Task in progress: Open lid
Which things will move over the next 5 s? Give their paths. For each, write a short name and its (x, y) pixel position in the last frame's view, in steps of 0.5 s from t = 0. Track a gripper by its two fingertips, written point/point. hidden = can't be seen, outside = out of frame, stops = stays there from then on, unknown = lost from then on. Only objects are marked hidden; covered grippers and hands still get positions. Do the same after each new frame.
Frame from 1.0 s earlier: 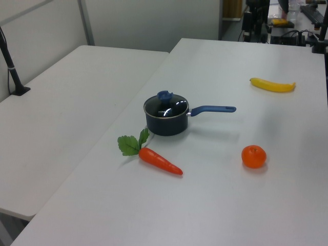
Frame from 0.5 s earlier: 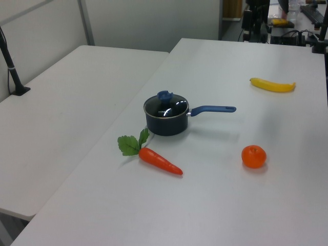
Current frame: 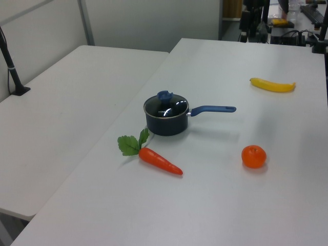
glass pot lid with blue knob: (166, 105) (166, 105) (166, 105) (166, 105) (166, 105) (166, 105) (165, 105) (164, 96) (168, 74) (185, 57) (211, 47)
gripper: (251, 37)/(243, 42) (211, 50)/(201, 55) (184, 69)/(174, 76) (176, 78)/(167, 86) (170, 85)/(160, 93) (168, 92)/(159, 101) (166, 94)/(160, 100) (164, 86)/(158, 92) (165, 65)/(158, 71) (188, 45)/(180, 48) (215, 34)/(207, 38)

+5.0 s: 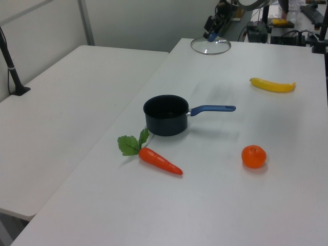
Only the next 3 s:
glass pot lid with blue knob: (211, 45) (216, 64) (213, 78) (212, 87) stops
gripper: (214, 34)/(205, 38) (218, 53)/(210, 57) (213, 72)/(206, 76) (215, 76)/(207, 81) (216, 78)/(208, 83) (221, 76)/(210, 83) (239, 50)/(228, 55)

